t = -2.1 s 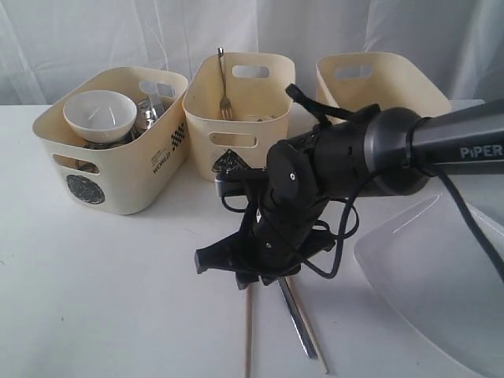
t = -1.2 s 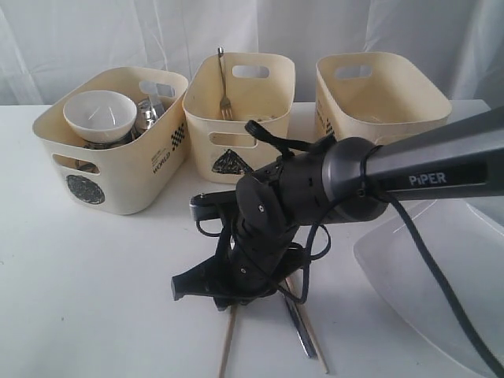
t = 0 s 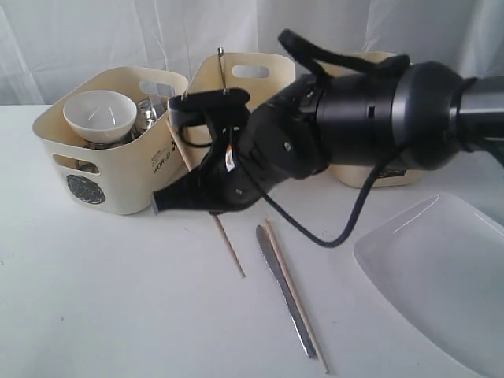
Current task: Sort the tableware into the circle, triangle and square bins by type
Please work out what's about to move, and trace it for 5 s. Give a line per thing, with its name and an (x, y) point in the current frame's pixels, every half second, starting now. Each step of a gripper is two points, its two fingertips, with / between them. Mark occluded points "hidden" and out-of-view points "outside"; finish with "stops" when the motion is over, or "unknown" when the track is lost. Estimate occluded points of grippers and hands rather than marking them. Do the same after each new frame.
wooden chopstick: (206, 199) (238, 112) (255, 48) (246, 39) (249, 46) (251, 49) (259, 51) (257, 57) (252, 93) (251, 122) (251, 135)
robot's right gripper: (206, 205)/(210, 203) (243, 94)/(247, 94) (251, 43)/(255, 44) (235, 28)/(239, 28) (252, 40)/(256, 40) (242, 37)/(245, 37) (256, 45)/(259, 44) (253, 57)/(256, 57) (248, 62)/(265, 62) (272, 123)/(290, 120) (292, 210)/(311, 205)

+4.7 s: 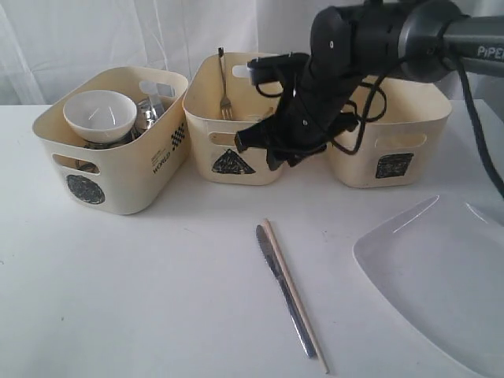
robot's right gripper: (271, 166)/(290, 162) (304, 227)/(324, 222) (312, 259)/(333, 255) (301, 283)/(322, 277) (282, 285)/(303, 276) (280, 284)/(300, 275) (282, 290)/(301, 280) (284, 288)/(303, 277) (292, 288)/(310, 277) (293, 290)/(312, 279) (289, 292)/(308, 283)

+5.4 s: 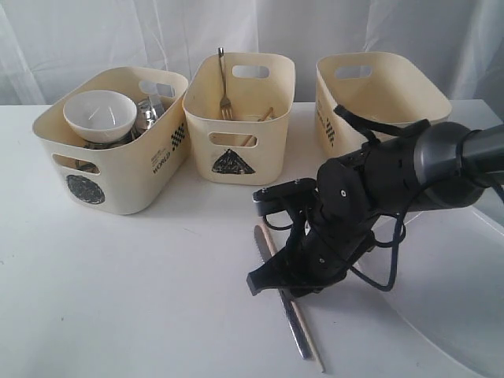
wooden chopstick: (292, 295) (301, 295) (302, 291) (274, 199) (246, 108) (218, 16) (240, 19) (261, 21) (263, 41) (260, 69) (259, 104)
metal table knife: (282, 291) (274, 295) (266, 296) (261, 298) (256, 300) (251, 302) stops
robot's right gripper: (285, 293)/(305, 285) (284, 298)/(304, 290) (299, 300)/(303, 297) (295, 279)/(299, 277) (260, 154)/(264, 152) (213, 24)/(218, 22) (208, 22)/(213, 20) (264, 13)/(269, 13) (253, 43)/(257, 43) (256, 70)/(263, 69) (246, 69)/(274, 65)

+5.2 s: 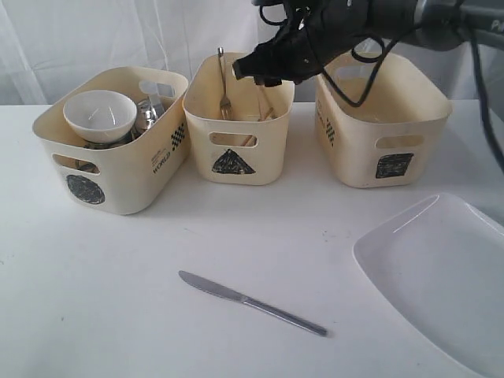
metal table knife: (251, 302) (251, 302) (251, 302) (251, 302) (251, 302) (251, 302) (251, 302) (229, 275) (202, 178) (220, 85) (280, 31)
robot's right gripper: (256, 83)/(282, 76) (273, 162)/(292, 147) (261, 270)/(275, 244) (265, 310)/(278, 276) (271, 328)/(283, 291) (267, 329)/(279, 292) (268, 333)/(279, 299) (255, 307)/(258, 299) (217, 208)/(224, 202) (223, 119)/(232, 117) (272, 56)/(280, 57)

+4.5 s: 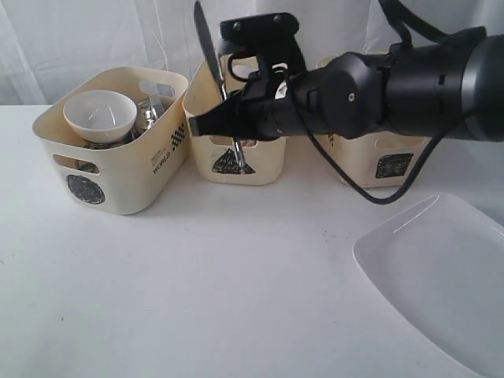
metal table knife: (220, 85) (280, 31) (267, 42) (255, 52) (247, 101) (245, 131) stops
robot's right gripper: (223, 119)/(232, 117) (272, 56)/(280, 57) (249, 60)/(257, 61) (248, 80)/(255, 80) (238, 91)/(263, 91) (322, 113)/(352, 106) (391, 251)/(426, 243) (436, 315)/(471, 292) (430, 371)/(458, 326) (434, 367)/(461, 325) (438, 376)/(464, 334)

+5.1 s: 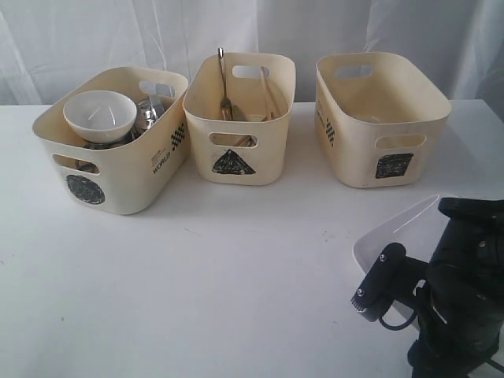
white square plate: (458, 285) (459, 285) (460, 284) (456, 285) (444, 289) (435, 290) stops
robot's right gripper: (439, 376)/(465, 335) (444, 375)/(467, 337) (454, 363)/(461, 351) (447, 357)/(453, 349) (416, 370)/(422, 362) (402, 370)/(408, 362) (390, 371)/(405, 354) (385, 298)/(425, 275) outside outside outside

